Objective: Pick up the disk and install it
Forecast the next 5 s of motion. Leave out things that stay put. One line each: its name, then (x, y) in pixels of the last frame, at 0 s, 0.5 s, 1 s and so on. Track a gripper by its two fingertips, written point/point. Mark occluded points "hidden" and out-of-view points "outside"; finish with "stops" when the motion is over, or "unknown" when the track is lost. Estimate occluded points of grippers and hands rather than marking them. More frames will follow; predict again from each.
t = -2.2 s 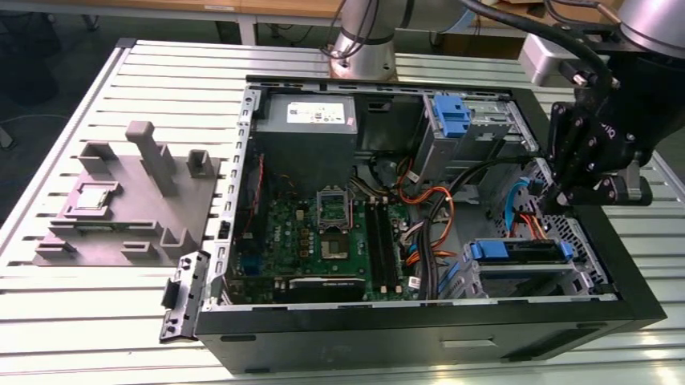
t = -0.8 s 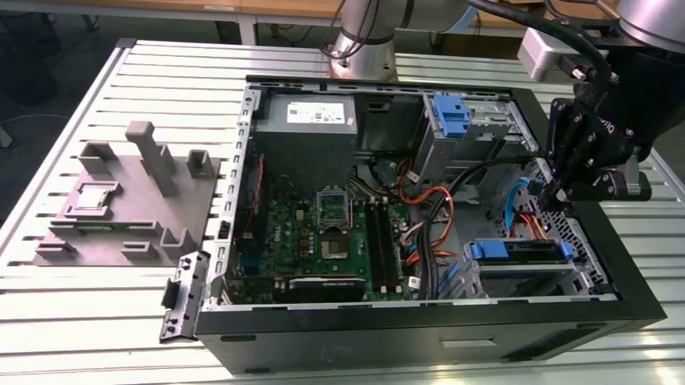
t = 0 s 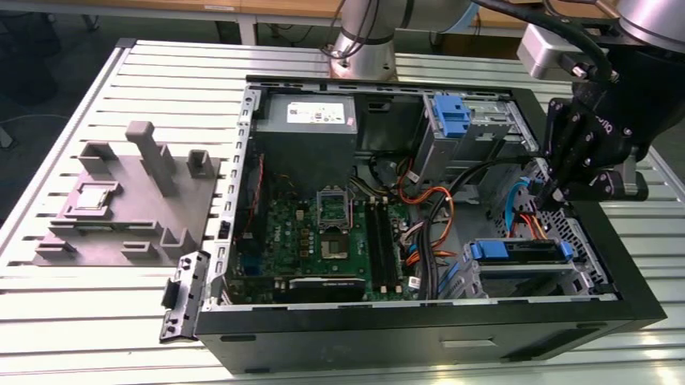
gripper: (548, 206)/(548, 206) (547, 204)/(547, 204) (543, 195)/(543, 195) (540, 187)/(540, 187) (540, 181)/(540, 182) (537, 179)/(537, 179) (537, 181)/(537, 181) (536, 179)/(538, 184) (536, 176)/(538, 181) (535, 174)/(539, 182) (532, 175)/(538, 188)

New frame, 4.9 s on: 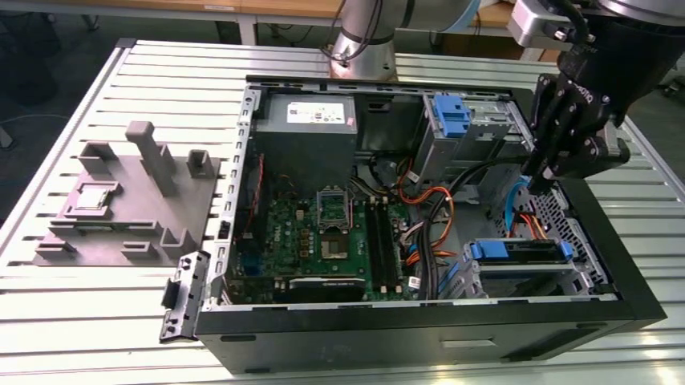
gripper: (533, 174)/(539, 188) (530, 179)/(537, 193) (532, 189)/(535, 194) (533, 193)/(535, 198) (533, 196)/(536, 201) (533, 198)/(536, 203) (533, 198)/(535, 202) (533, 198)/(535, 202) (534, 199)/(536, 203) (533, 200)/(534, 204) (534, 206)/(536, 210)

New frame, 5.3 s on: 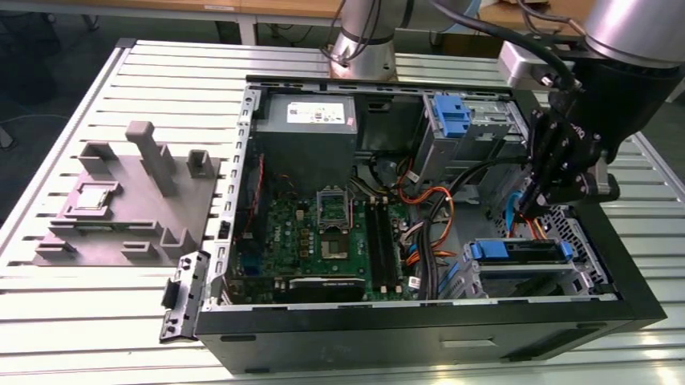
gripper: (532, 207)/(534, 212) (528, 210)/(530, 214) (528, 215)/(530, 219) (528, 220)/(530, 224) (529, 221)/(531, 225) (529, 227)/(531, 231) (529, 229)/(531, 234) stops

